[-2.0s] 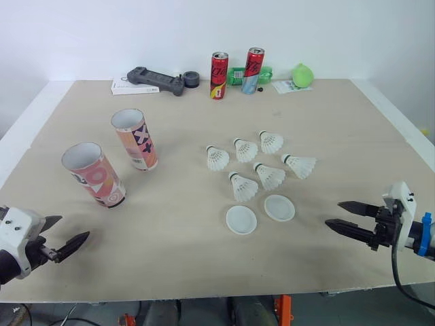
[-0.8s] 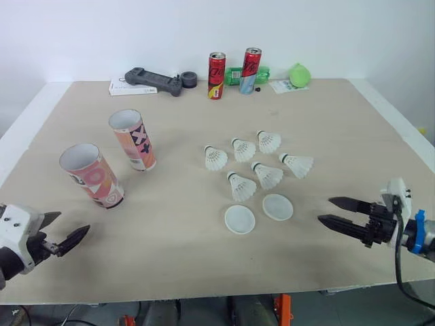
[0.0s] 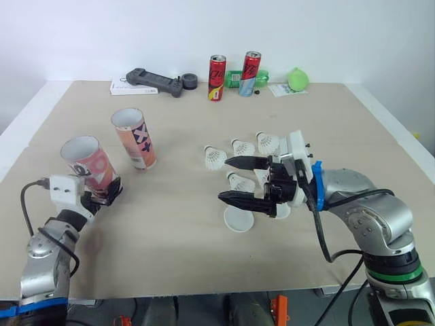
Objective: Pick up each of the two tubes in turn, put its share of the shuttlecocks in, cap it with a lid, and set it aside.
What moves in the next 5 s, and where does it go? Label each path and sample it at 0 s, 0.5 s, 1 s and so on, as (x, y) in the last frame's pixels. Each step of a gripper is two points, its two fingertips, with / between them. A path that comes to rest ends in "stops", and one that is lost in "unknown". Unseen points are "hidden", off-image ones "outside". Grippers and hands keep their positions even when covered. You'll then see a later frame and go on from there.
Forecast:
pink tube with circle pattern: (91, 168) (91, 165) (99, 170) (125, 176) (131, 177) (142, 181) (147, 183) stops
white shuttlecock: (242, 186) (242, 186) (239, 185) (237, 184) (232, 180) (200, 167) (172, 167) (159, 178) (153, 182) stops
white shuttlecock: (216, 158) (216, 158) (212, 158) (212, 158) (212, 158) (212, 158) (212, 158) (212, 158) (208, 158) (201, 158) (194, 158)
white shuttlecock: (244, 150) (244, 150) (240, 150) (240, 150) (240, 150) (240, 150) (239, 150) (238, 151) (237, 151) stops
white shuttlecock: hidden (296, 166) (293, 165) (293, 165) (293, 165) (293, 165) (292, 165) (291, 164) stops
white shuttlecock: (269, 142) (269, 142) (265, 142) (265, 142) (265, 142) (265, 142) (264, 142) (263, 142) (262, 142) stops
white round lid: (240, 219) (240, 219) (235, 217) (232, 213) (229, 212) (229, 212) (229, 212) (228, 211) stops
left gripper: (85, 175)/(120, 177) (83, 169)/(118, 170) (88, 172)/(119, 180) (109, 171)/(134, 190) (115, 172)/(139, 192) (127, 174)/(145, 195) (134, 175)/(148, 197) stops
right gripper: (224, 162)/(217, 196) (226, 166)/(216, 196) (242, 188)/(222, 208) (238, 185)/(218, 198) (238, 184)/(222, 187) (212, 173)/(197, 177) (198, 164)/(180, 174) (204, 162)/(184, 176) (207, 162)/(187, 175) (207, 162)/(190, 172) (207, 162)/(192, 169)

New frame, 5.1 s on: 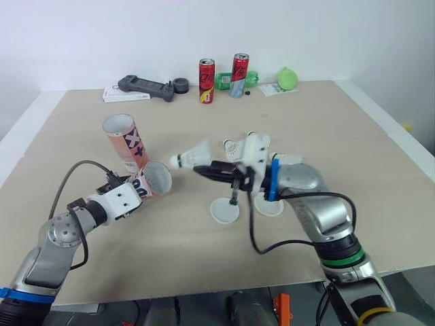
pink tube with circle pattern: (145, 183) (151, 181) (151, 180) (153, 178) (152, 178) (152, 178) (152, 176) (157, 175) (166, 172) (167, 173) (173, 170)
white shuttlecock: (192, 158) (162, 177) (160, 177) (162, 175) (161, 175) (161, 175) hidden hidden hidden hidden hidden
white shuttlecock: hidden (262, 177) (262, 177) (264, 177) (252, 165) (223, 152) (171, 167) (167, 170) hidden hidden (182, 164)
white shuttlecock: (259, 142) (263, 143) (266, 143) (266, 143) (266, 143) (266, 143) (266, 143) hidden hidden hidden (268, 143)
left gripper: (133, 175)/(146, 196) (137, 172)/(151, 194) (139, 172)/(152, 193) (140, 170)/(154, 192) (140, 170)/(153, 192) (140, 170)/(153, 192) (141, 168)/(155, 190) (144, 167)/(159, 189) (153, 164)/(168, 186) (154, 165)/(169, 187) (158, 164)/(175, 186)
right gripper: (207, 162)/(193, 168) (186, 175)/(178, 192) (261, 168)/(237, 183) (262, 176)/(239, 184) (251, 167)/(235, 171) (226, 157)/(216, 161) (178, 164)/(169, 178) (172, 148)/(170, 178) (166, 169)/(165, 174) (168, 169)/(167, 174) (179, 138)/(182, 164)

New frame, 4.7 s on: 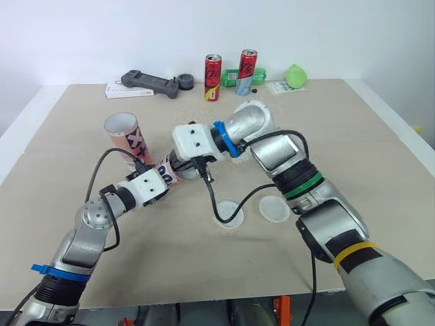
pink tube with circle pattern: (171, 171) (174, 168) (179, 148) (183, 159) (186, 170) (188, 179) (189, 179) stops
white shuttlecock: (181, 167) (183, 162) (176, 130) (180, 142) (184, 153) (188, 163) hidden hidden hidden hidden hidden
white round lid: (230, 214) (230, 214) (224, 213) (224, 199) (224, 185) (221, 172) (209, 166) (196, 159) (189, 155) (191, 157) (192, 158)
left gripper: (156, 164)/(171, 188) (160, 164)/(178, 185) (172, 151)/(205, 162) (174, 161)/(206, 172) (177, 171)/(207, 182) (179, 179)/(207, 189) (180, 178)/(208, 189) stops
right gripper: (174, 165)/(173, 170) (183, 120)/(188, 160) (231, 171)/(232, 200) (227, 165)/(227, 186) (223, 159)/(221, 172) (217, 153)/(214, 159) (203, 148)/(201, 154) (189, 142)/(188, 148) (181, 139)/(181, 147) (182, 137)/(185, 153) (184, 136)/(188, 159)

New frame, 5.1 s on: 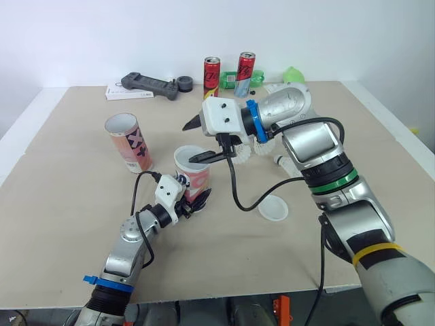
pink tube with circle pattern: (192, 178) (192, 178) (192, 178) (192, 183) (193, 186) (188, 182) (179, 178) (171, 177) (165, 177) (211, 154) (323, 149)
pink tube with cross pattern: (128, 144) (128, 144) (128, 144) (131, 151) (132, 153) (127, 149) (125, 145) (121, 145) (120, 145) (126, 142) (125, 143)
white shuttlecock: (290, 165) (290, 165) (290, 165) (289, 172) (288, 175) (295, 171) (295, 169) stops
white round lid: (192, 158) (192, 158) (192, 158) (192, 164) (193, 168) (187, 164) (178, 160) (170, 158) (162, 157) (218, 130) (339, 126)
left gripper: (182, 178)/(211, 189) (182, 178)/(211, 188) (182, 179)/(210, 190) (183, 183)/(210, 194) (183, 186)/(211, 197) (178, 187)/(208, 201) (150, 188)/(173, 207) (138, 188)/(161, 209) (134, 188)/(158, 209) (155, 171)/(179, 195) (222, 153)/(241, 180)
right gripper: (182, 130)/(188, 160) (185, 144)/(186, 149) (184, 160)/(186, 164) (186, 165)/(187, 169) (185, 170)/(186, 174) (212, 167)/(208, 189) (207, 183)/(194, 207) (184, 180)/(171, 204) (171, 180)/(155, 203) (210, 164)/(188, 177) (318, 160)/(291, 161)

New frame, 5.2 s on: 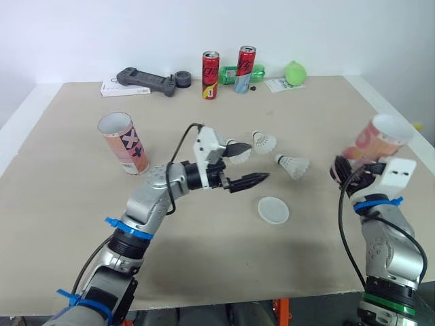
pink tube with circle pattern: (372, 149) (409, 170) (412, 175) (405, 173) (404, 176) (409, 181) (407, 179) stops
pink tube with cross pattern: (124, 143) (124, 145) (126, 145) (121, 146) (123, 144) (131, 139) (129, 137) (129, 132) (135, 134) (151, 156) (157, 171)
white round lid: (393, 128) (426, 154) (434, 159) (429, 155) (429, 157) (434, 162) stops
left gripper: (252, 146)/(270, 175) (267, 167)/(281, 200) (264, 168)/(281, 200) (236, 166)/(254, 192) (180, 167)/(204, 181) (113, 166)/(146, 165) (121, 149)/(152, 149) (121, 141)/(150, 143) (120, 133)/(143, 146) (137, 143)/(148, 166) (143, 154)/(151, 179)
right gripper: (367, 160)/(338, 157) (399, 177)/(377, 175) (403, 185)/(374, 179) (372, 197)/(342, 194) (309, 185)/(282, 193) (227, 154)/(209, 177) (223, 151)/(204, 174) (229, 154)/(209, 176) (252, 160)/(227, 171) (239, 147)/(219, 155) (231, 144)/(220, 147)

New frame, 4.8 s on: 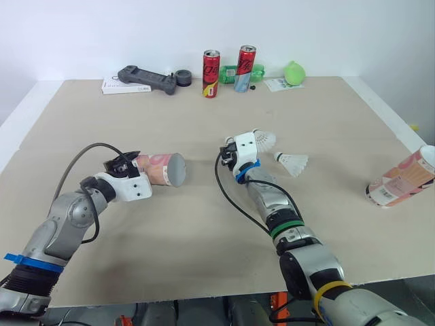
pink tube with cross pattern: (155, 169) (160, 175) (165, 170) (169, 165) (173, 162) (179, 162) (182, 162) (188, 161) stops
white shuttlecock: (237, 149) (224, 141) hidden hidden hidden hidden hidden hidden hidden hidden hidden
white shuttlecock: (292, 163) (298, 165) hidden hidden (293, 163) (291, 161) (277, 154) (235, 142) (214, 151) (196, 158) (195, 158)
left gripper: (141, 152)/(149, 177) (147, 158)/(155, 182) (150, 157)/(160, 180) (154, 156)/(166, 179) (158, 155)/(171, 176) (165, 154)/(176, 176) (167, 154)/(179, 176) (173, 153)/(184, 174) stops
right gripper: (235, 143)/(223, 148) (225, 145)/(216, 145) (229, 141)/(216, 151) (233, 138)/(216, 157) (289, 154)/(264, 164) (296, 163)/(274, 167) (280, 155)/(270, 156) (248, 145)/(236, 149) (254, 145)/(235, 152) (259, 143)/(236, 152) (263, 137)/(249, 140)

